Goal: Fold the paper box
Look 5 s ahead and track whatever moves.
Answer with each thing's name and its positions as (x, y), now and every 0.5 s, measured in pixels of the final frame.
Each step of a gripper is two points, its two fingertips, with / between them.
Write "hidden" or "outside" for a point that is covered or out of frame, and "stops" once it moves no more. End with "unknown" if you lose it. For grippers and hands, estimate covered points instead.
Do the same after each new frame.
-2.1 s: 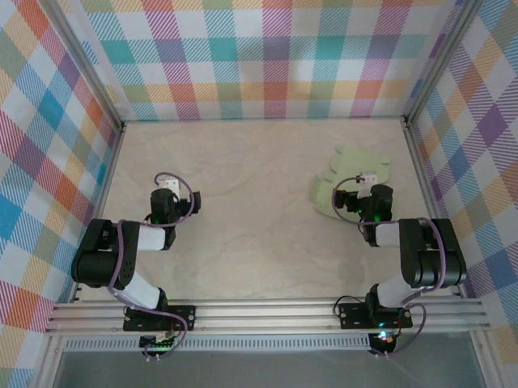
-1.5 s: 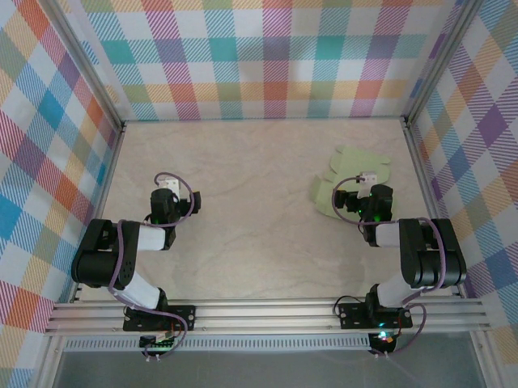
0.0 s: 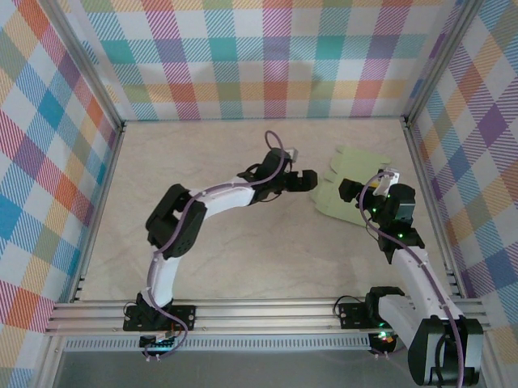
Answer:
light green paper box: (354, 185) (354, 184) (335, 185) (311, 182) (288, 179) (273, 176) (270, 174) (263, 185) (264, 196) stops
robot's left gripper: (291, 180)/(314, 179) (311, 194)/(313, 194) (299, 195)/(299, 195) (247, 206)/(247, 206) (224, 198)/(249, 188) (245, 178)/(266, 175) (244, 183)/(266, 180) (232, 173)/(257, 171) (235, 188)/(253, 185) (235, 198)/(248, 196) (237, 198)/(250, 195)
robot's right gripper: (345, 180)/(370, 185) (346, 192)/(370, 198) (338, 192)/(361, 199) (329, 185)/(346, 198) (303, 185)/(315, 200) (297, 193)/(302, 203) (296, 187)/(296, 187) (299, 183)/(299, 183) (304, 182)/(315, 186) (300, 201)/(311, 209) (299, 193)/(304, 197)

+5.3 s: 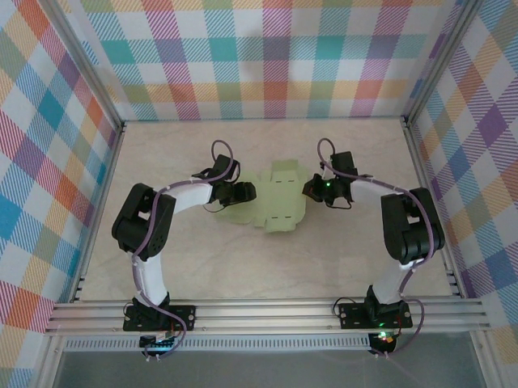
light green paper box: (265, 196) (274, 199) (282, 203) (281, 202) (280, 203) (281, 207) (281, 208) (281, 208) (278, 210) (274, 213) (271, 220)
robot's left gripper: (238, 199)/(252, 195) (230, 194)/(251, 189) (222, 200)/(245, 191) (218, 200)/(241, 191) (219, 199)/(242, 189) (219, 199)/(242, 190) (221, 197)/(244, 187) (227, 187)/(249, 180) (245, 177)/(263, 174) (266, 171)/(277, 174) (274, 171)/(284, 175)
robot's right gripper: (303, 192)/(303, 192) (312, 186)/(312, 186) (313, 181)/(313, 181) (307, 181)/(307, 181) (306, 178)/(306, 178) (299, 181)/(316, 174) (308, 182)/(318, 179) (311, 187)/(314, 186) (311, 189)/(311, 189) (307, 189)/(307, 189) (304, 194)/(304, 194)

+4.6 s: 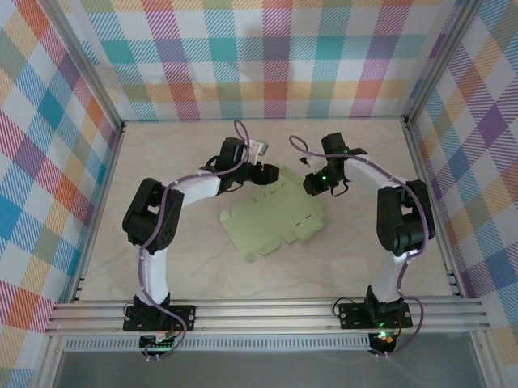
light green paper box: (274, 214) (270, 221) (273, 226) stops
robot's left gripper: (269, 170)/(279, 173) (276, 170)/(285, 174) (280, 173)/(287, 177) (279, 173)/(287, 177) (279, 174)/(287, 178) (274, 175)/(285, 180) (275, 175)/(285, 177) (276, 176)/(287, 178) (285, 181)/(290, 183) (284, 184)/(289, 186) (287, 189)/(288, 190)
robot's right gripper: (306, 190)/(306, 190) (303, 195)/(303, 195) (301, 198)/(306, 197) (300, 201)/(306, 199) (303, 205)/(304, 205) stops

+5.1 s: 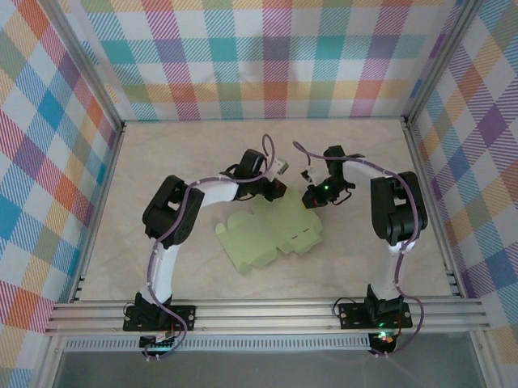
light green paper box: (270, 226) (266, 221) (265, 217) (264, 215) (265, 222) (265, 223) (265, 223) (266, 222) (268, 222) (272, 218) (277, 214)
robot's left gripper: (287, 190)/(287, 190) (289, 189)/(289, 189) (292, 191)/(292, 191) (291, 188)/(295, 190) (287, 190)/(292, 192) (284, 188)/(288, 190) (284, 189)/(285, 189) (289, 192)/(289, 192) (284, 190)/(293, 195) (245, 173)/(266, 179) (247, 192)/(257, 196)
robot's right gripper: (304, 207)/(304, 207) (301, 205)/(301, 205) (299, 204)/(299, 204) (302, 204)/(302, 204) (300, 204)/(300, 204) (300, 203)/(300, 203) (300, 203)/(300, 203) (300, 205)/(300, 205) (301, 203)/(301, 203) (306, 197)/(306, 197) (308, 191)/(308, 191)

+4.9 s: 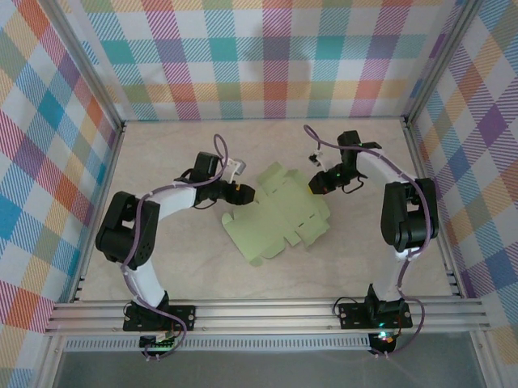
robot's left gripper: (244, 190)/(255, 195) (254, 195)/(259, 197) (260, 194)/(260, 194) (269, 205)/(269, 205) (275, 209)/(275, 209) (273, 205)/(274, 206) (265, 190)/(279, 195) (231, 172)/(252, 173) (214, 168)/(237, 164) (214, 169)/(237, 165) (209, 170)/(229, 165)
robot's right gripper: (309, 191)/(309, 191) (307, 191)/(307, 191) (307, 190)/(307, 190) (309, 193)/(309, 193) (311, 191)/(311, 191) (311, 191)/(311, 191) (309, 189)/(309, 189) (311, 189)/(311, 189) (315, 186)/(315, 186) (307, 186)/(307, 186) (298, 175)/(298, 175)

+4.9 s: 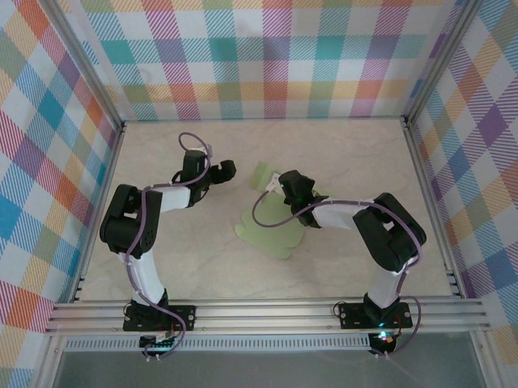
light green paper box: (281, 210) (281, 196) (273, 209) (273, 214) (273, 217) stops
robot's left gripper: (211, 170)/(231, 165) (209, 170)/(229, 165) (208, 170)/(228, 164) (213, 176)/(229, 170) (228, 182)/(238, 179) (235, 194)/(243, 194) (242, 200)/(250, 202) (240, 204)/(249, 207) (244, 200)/(252, 203) (251, 201)/(257, 204) (255, 199)/(260, 201)
robot's right gripper: (298, 180)/(298, 180) (292, 168)/(292, 168) (277, 182)/(277, 182) (274, 188)/(274, 188) (276, 190)/(276, 190) (277, 189)/(277, 189) (276, 189)/(276, 189) (275, 189)/(275, 189) (277, 190)/(277, 190) stops

